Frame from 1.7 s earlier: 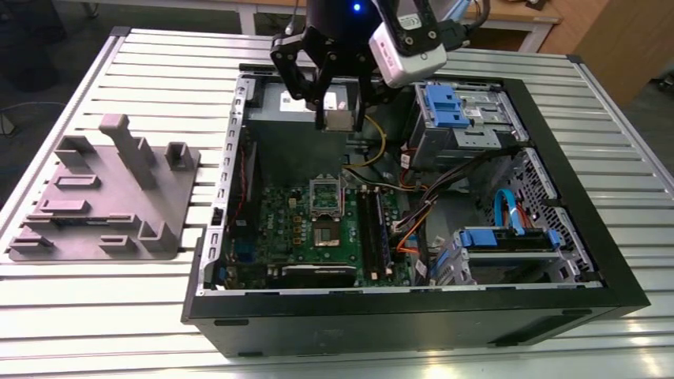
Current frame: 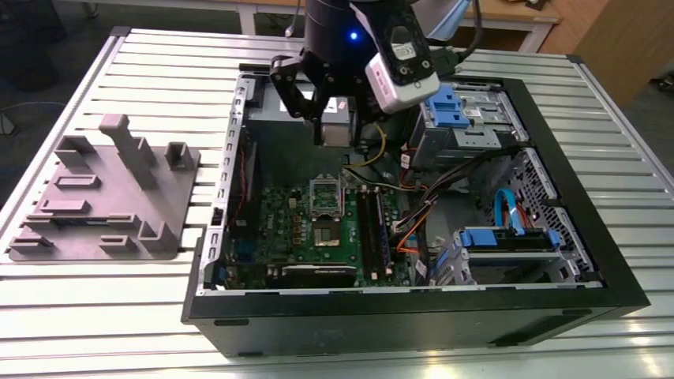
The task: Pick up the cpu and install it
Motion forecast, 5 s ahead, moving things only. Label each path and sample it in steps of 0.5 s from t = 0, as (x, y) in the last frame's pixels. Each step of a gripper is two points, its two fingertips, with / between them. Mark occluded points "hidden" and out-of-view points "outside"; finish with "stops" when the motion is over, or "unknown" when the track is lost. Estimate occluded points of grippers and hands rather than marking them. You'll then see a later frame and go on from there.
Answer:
square silver CPU chip: (336, 135) (334, 136) (333, 137) (332, 138) (332, 139) (332, 141) (332, 144) (331, 147) (331, 149) stops
gripper: (354, 145)/(322, 144) (351, 147)/(320, 145) (351, 147)/(319, 146) (351, 147)/(319, 146) (350, 148)/(319, 147) (350, 150)/(318, 149) (349, 153)/(318, 152) (350, 160)/(318, 159) stops

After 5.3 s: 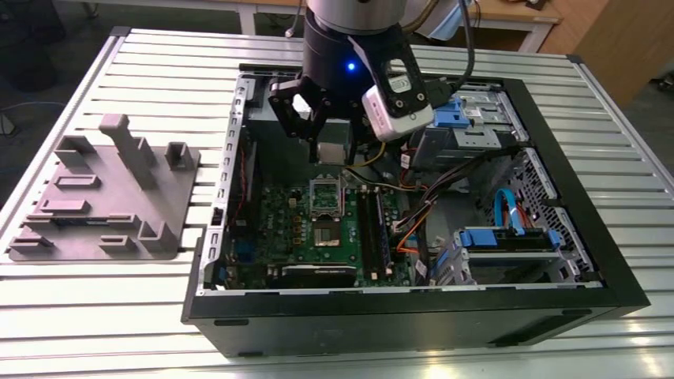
square silver CPU chip: (331, 154) (331, 159) (332, 163) (333, 167) (332, 172) (332, 175) (332, 178) (331, 181) (330, 184) stops
gripper: (350, 163)/(318, 162) (349, 169)/(318, 168) (351, 173)/(320, 173) (353, 175)/(322, 175) (351, 180)/(321, 180) (350, 183)/(321, 183) (350, 186)/(321, 187) (350, 189)/(321, 189) (350, 192)/(321, 192) stops

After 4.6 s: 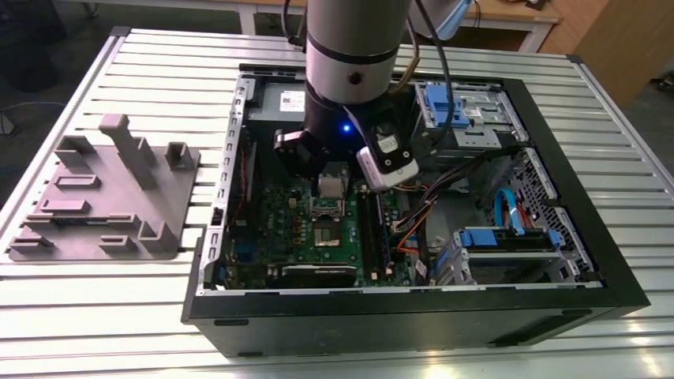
square silver CPU chip: (330, 187) (330, 188) (330, 189) (330, 191) (330, 193) (329, 195) (329, 198) stops
gripper: (349, 195)/(321, 195) (348, 197)/(321, 197) (348, 197)/(321, 197) (348, 198)/(320, 199) (348, 200)/(320, 201) (348, 203)/(320, 203) (347, 205)/(320, 205) stops

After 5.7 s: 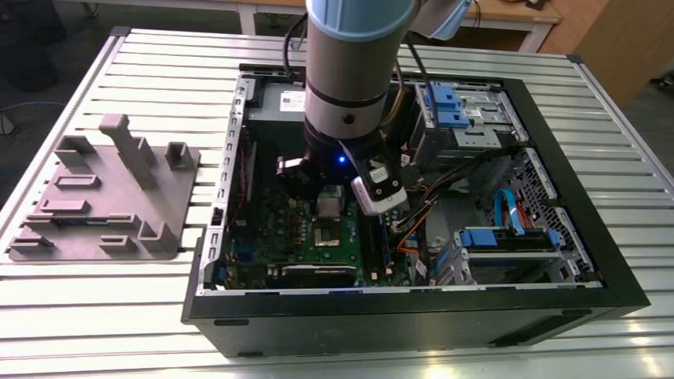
square silver CPU chip: (327, 207) (328, 210) (328, 214) (329, 216) (328, 220) (327, 224) (327, 226) stops
gripper: (346, 214)/(320, 214) (346, 215)/(320, 216) (347, 220)/(320, 221) (346, 223)/(320, 224) (346, 226)/(320, 228) (346, 230)/(320, 232) (346, 233)/(320, 234) stops

